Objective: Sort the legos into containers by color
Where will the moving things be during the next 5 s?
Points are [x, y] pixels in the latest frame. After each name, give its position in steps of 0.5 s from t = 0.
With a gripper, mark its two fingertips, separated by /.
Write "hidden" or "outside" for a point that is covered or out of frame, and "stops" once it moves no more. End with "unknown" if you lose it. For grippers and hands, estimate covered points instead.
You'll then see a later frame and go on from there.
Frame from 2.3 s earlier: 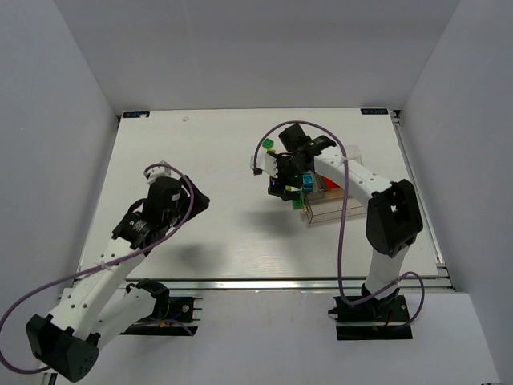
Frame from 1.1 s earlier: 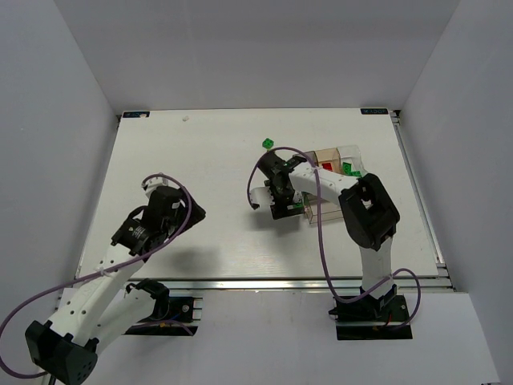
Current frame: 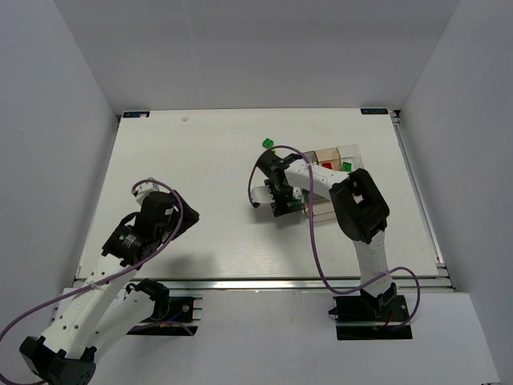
green lego brick: [297, 203] [296, 202] hidden hidden hidden hidden [350, 172] stops
robot's left gripper: [179, 226]/[197, 213] [179, 226]/[196, 213] [181, 223]/[199, 210] [202, 206]/[220, 196] [228, 178]/[245, 170] [251, 145]/[266, 138] [255, 139]/[270, 137] [262, 143]/[278, 145] [256, 140]/[271, 142] [260, 141]/[270, 143] [264, 141]/[272, 143]
robot's right gripper: [300, 208]/[293, 188] [299, 209]/[294, 193] [269, 195]/[269, 178] [332, 155]/[343, 142] [347, 169]/[357, 157] [347, 170]/[358, 158] [341, 151]/[348, 145] [335, 156]/[343, 150] stops

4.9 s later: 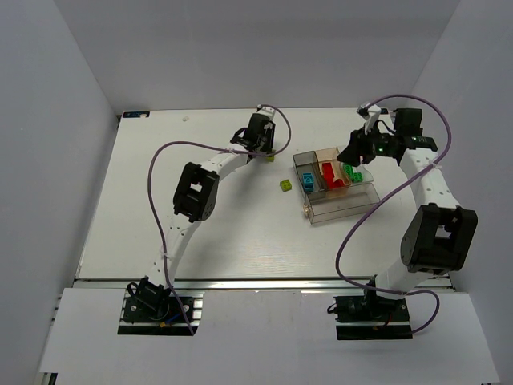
green lego brick: hidden [299, 110] [348, 160] [352, 162] [353, 159] [357, 161] [357, 168] [357, 168] hidden hidden hidden
robot's left gripper: [263, 141]/[271, 142] [291, 113]/[298, 113] [344, 161]/[348, 160] [347, 162]/[352, 160] [352, 164]/[358, 161] [353, 162]/[360, 160] [350, 164]/[360, 161] [351, 158]/[351, 158] [231, 129]/[247, 121] [177, 212]/[196, 195] [171, 230]/[188, 211]
robot's right gripper: [337, 157]/[345, 152] [354, 148]/[354, 148] [383, 136]/[383, 136] [379, 139]/[379, 139] [377, 140]/[377, 140] [375, 142]/[375, 142] [375, 142]/[375, 142] [353, 152]/[357, 148] [309, 189]/[309, 167] [284, 192]/[277, 172] [289, 194]/[281, 177]

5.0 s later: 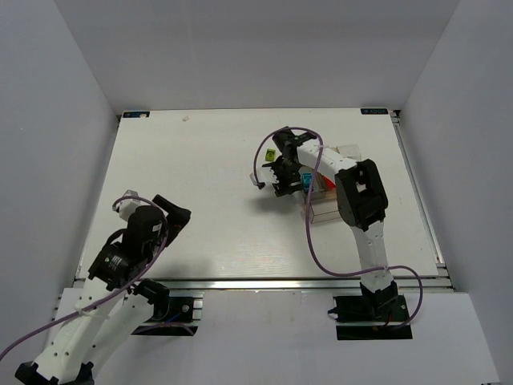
lime lego brick: hidden hidden [307, 170] hidden [322, 208] stops
lime lego brick: hidden hidden [178, 218] [178, 218] [178, 218] [190, 213] [256, 181] [319, 179] [329, 192] [347, 201] [347, 201]
robot's left gripper: [171, 230]/[188, 211] [173, 237]/[194, 219] [162, 220]/[182, 204] [167, 220]/[187, 204] [174, 225]/[190, 211] [180, 221]/[187, 215] [262, 189]/[268, 187] [314, 184]/[320, 186] [319, 200]/[328, 205] [313, 191]/[315, 191] [244, 197]/[259, 197]
robot's right gripper: [289, 194]/[281, 177] [278, 191]/[274, 184] [308, 175]/[308, 166] [327, 201]/[327, 191] [326, 201]/[327, 188] [324, 172]/[331, 158] [337, 157]/[337, 157] [350, 147]/[350, 147] [352, 146]/[352, 146] [338, 136]/[343, 135] [279, 146]/[292, 135]

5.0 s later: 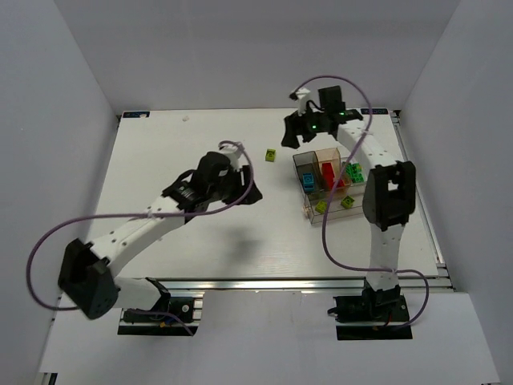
lime lego brick: [270, 155] hidden [268, 160] [266, 165] [258, 177] hidden [232, 201] [231, 201] [236, 198] [289, 185] [325, 192]
robot's left gripper: [247, 195]/[262, 195] [219, 214]/[234, 210] [214, 217]/[230, 211] [215, 217]/[231, 211] [221, 215]/[238, 210] [228, 204]/[248, 199] [223, 198]/[243, 196] [219, 202]/[239, 201] [225, 200]/[233, 199] [284, 187]/[291, 188] [321, 196]/[326, 198]
robot's right gripper: [282, 144]/[295, 134] [268, 164]/[279, 150] [267, 162]/[273, 153] [271, 166]/[275, 157] [320, 180]/[320, 180] [314, 188]/[324, 174] [314, 187]/[325, 172] [313, 188]/[324, 173] [314, 187]/[325, 172] [339, 160]/[339, 160] [355, 156]/[355, 156]

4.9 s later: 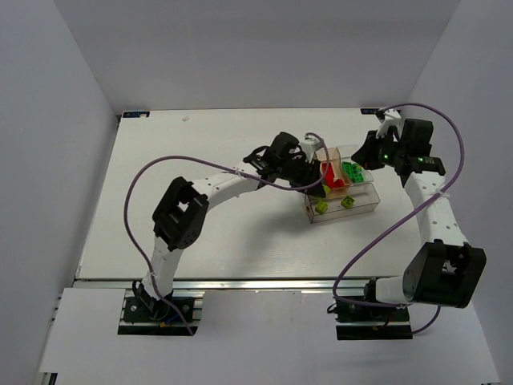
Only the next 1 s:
lime lego brick: [325, 189] [328, 197] [329, 202]
robot's left gripper: [319, 192]/[325, 194] [318, 191]/[328, 196] [276, 180]/[290, 183]
robot's right gripper: [353, 156]/[353, 156] [349, 159]/[357, 157] [343, 164]/[357, 159]

